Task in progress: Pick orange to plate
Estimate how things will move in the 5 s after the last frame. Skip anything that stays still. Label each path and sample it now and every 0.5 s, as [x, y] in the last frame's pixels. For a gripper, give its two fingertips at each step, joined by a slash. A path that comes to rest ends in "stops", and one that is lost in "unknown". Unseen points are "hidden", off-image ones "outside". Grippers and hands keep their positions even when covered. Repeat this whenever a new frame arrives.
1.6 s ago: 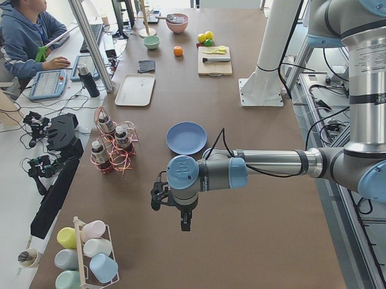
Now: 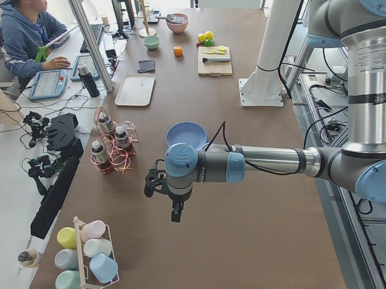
blue plate: [186, 138] [186, 138] [186, 138] [186, 138] [186, 138] [186, 138] [187, 137] [188, 137] [188, 135] [185, 114] [183, 99]
robot's left gripper: [177, 217]/[181, 193] [166, 212]/[173, 190] [155, 205]/[165, 184] [154, 190]/[165, 170] [168, 177]/[173, 158] [177, 167]/[181, 150] [181, 161]/[184, 146] [182, 160]/[185, 147] [184, 154]/[184, 153] [182, 138]/[182, 138] [183, 110]/[183, 110]
robot's right gripper: [196, 10]/[196, 4] [194, 9]/[193, 4] [191, 8]/[189, 3] [188, 9]/[186, 4] [185, 19]/[184, 14] [184, 24]/[184, 20] stops

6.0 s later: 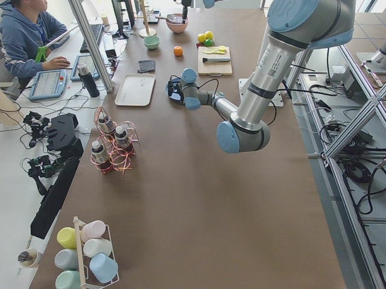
orange fruit: [178, 51] [178, 51] [178, 51] [178, 51] [178, 51] [178, 51] [178, 51] [177, 53] [176, 55] [179, 67] [182, 78]
robot's left gripper: [181, 102]/[181, 101] [176, 104]/[176, 95] [163, 126]/[164, 111] [147, 166]/[155, 149] [150, 194]/[161, 174] [151, 194]/[162, 175] stops
robot's right gripper: [183, 25]/[183, 20] [183, 25]/[182, 21] [180, 32]/[180, 28] [179, 38]/[179, 33] [176, 44]/[176, 38] [176, 51]/[176, 45] [176, 54]/[176, 47] [177, 56]/[177, 50] [176, 59]/[176, 54] [175, 71]/[177, 65] [179, 85]/[182, 79]

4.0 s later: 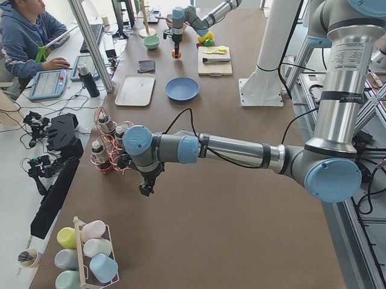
orange fruit: [176, 54] [179, 66] [182, 78] [184, 85] stops
robot's left gripper: [152, 192]/[162, 172] [152, 192]/[162, 173] [153, 193]/[163, 174] [155, 196]/[165, 176] [155, 196]/[165, 177] [157, 201]/[167, 181] [162, 215]/[170, 194] [163, 210]/[170, 188] [165, 212]/[172, 190] stops
robot's right gripper: [176, 58]/[176, 53] [175, 70]/[177, 65] [179, 85]/[181, 78] [184, 91]/[187, 84] [184, 92]/[187, 85] [177, 86]/[180, 78] [166, 68]/[168, 60] [167, 43]/[167, 36] [176, 18]/[174, 12] [186, 8]/[185, 2] [190, 6]/outside

